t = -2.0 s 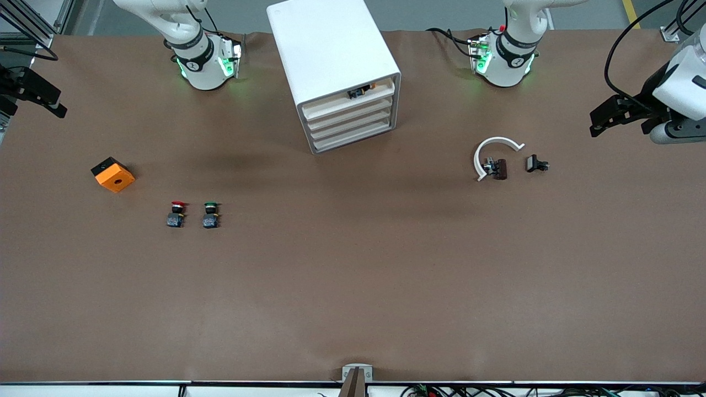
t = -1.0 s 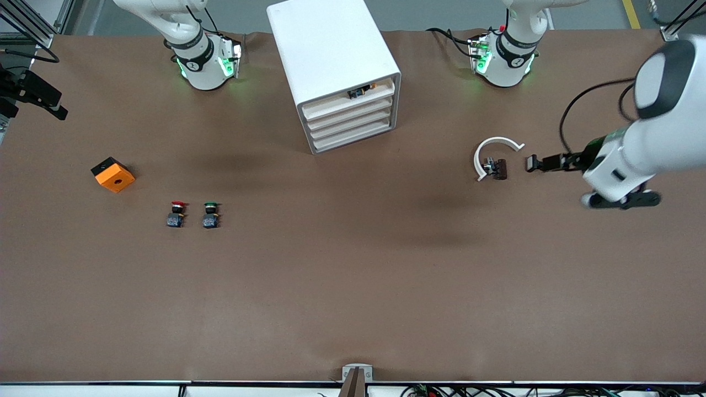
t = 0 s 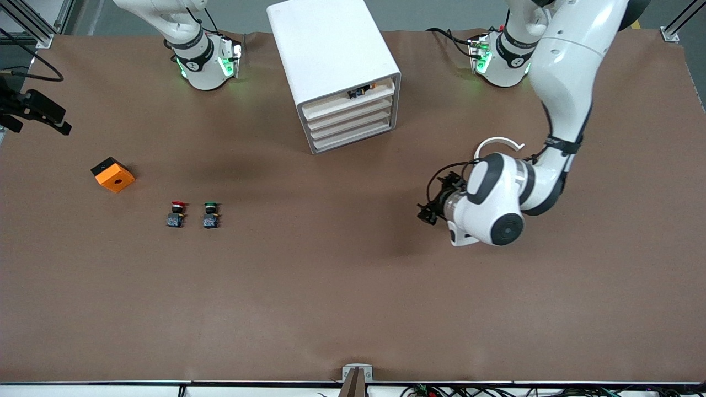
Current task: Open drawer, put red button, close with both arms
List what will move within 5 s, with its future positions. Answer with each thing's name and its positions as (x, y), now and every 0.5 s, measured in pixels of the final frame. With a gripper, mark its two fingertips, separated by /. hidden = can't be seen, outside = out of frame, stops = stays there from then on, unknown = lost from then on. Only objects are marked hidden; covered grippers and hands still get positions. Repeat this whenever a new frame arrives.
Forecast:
red push button: (176, 214) (176, 214) (176, 214) (176, 214) (176, 214) (176, 214) (176, 214) (176, 214) (206, 197) (254, 169) (301, 142)
white drawer: (341, 86) (341, 86) (341, 86) (341, 86) (341, 86) (341, 86) (342, 88) (347, 103) (351, 110) (352, 114) (353, 118)
robot's left gripper: (419, 205)/(437, 180) (389, 192)/(393, 163) (377, 155)/(379, 129) (370, 141)/(371, 121) (359, 126)/(359, 108) (357, 118)/(357, 110) (358, 116)/(357, 113) (363, 128)/(362, 125) (371, 143)/(371, 140) (379, 158)/(379, 145) (402, 188)/(400, 161)
robot's right gripper: (23, 129)/(68, 131) (59, 168)/(99, 171) (85, 200)/(122, 202) (136, 219)/(165, 222) (155, 223)/(182, 225) (154, 221)/(181, 224) (156, 219)/(183, 222) (166, 219)/(179, 220) (163, 216)/(175, 218) (180, 196)/(193, 201) (267, 152)/(279, 161)

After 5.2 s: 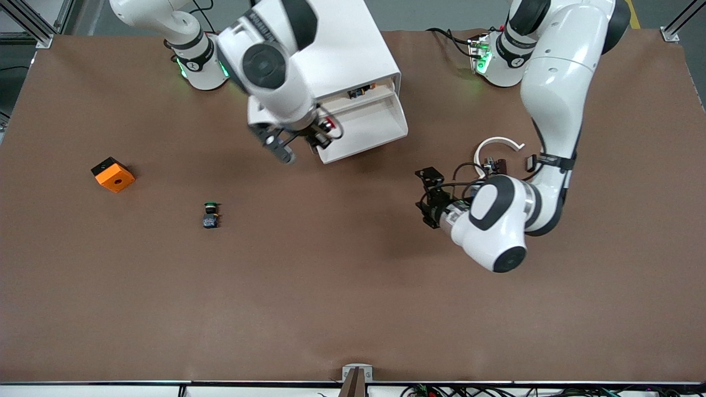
red push button: (323, 129) (355, 125) (372, 123) (374, 126) (374, 127) (374, 127) (374, 127) (374, 127) (373, 126) (368, 120) hidden
white drawer: (354, 120) (354, 120) (354, 120) (354, 120) (354, 120) (354, 120) (354, 120) (354, 120) (353, 119) (349, 109) (341, 86)
robot's left gripper: (418, 202)/(418, 173) (423, 206)/(425, 172) (440, 206)/(448, 169) (445, 206)/(461, 172) (433, 198)/(460, 173) (413, 196)/(443, 178) (398, 190)/(428, 177) (383, 179)/(412, 170) (375, 163)/(404, 156) (359, 146)/(387, 138) (344, 125)/(372, 118)
robot's right gripper: (311, 132)/(322, 142) (354, 118)/(362, 129) (364, 122)/(371, 133) (364, 120)/(374, 135) (359, 119)/(380, 142) (315, 152)/(345, 167) (221, 187)/(257, 194) (103, 195)/(143, 193) (45, 179)/(87, 182) (46, 175)/(88, 179) (44, 154)/(86, 158)

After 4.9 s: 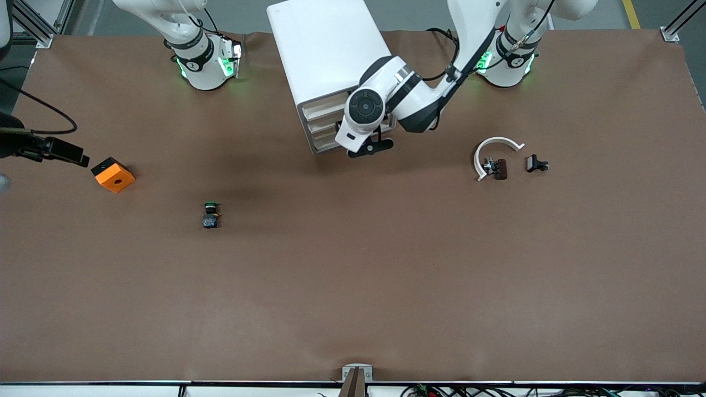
robot's left gripper: (346, 128)/(374, 121) (344, 123)/(371, 114) (362, 153)/(388, 140) (422, 175)/(450, 157) (477, 187)/(511, 170) (521, 180)/(561, 167) (575, 157)/(620, 150) (575, 116)/(621, 111) (589, 110)/(636, 108) (585, 110)/(632, 107) unknown
robot's right gripper: (44, 158)/(86, 163) (45, 129)/(87, 133) (55, 125)/(96, 128) (47, 127)/(89, 129) (48, 132)/(90, 134) (43, 134)/(87, 137) (43, 131)/(87, 135) (39, 125)/(84, 128) stops

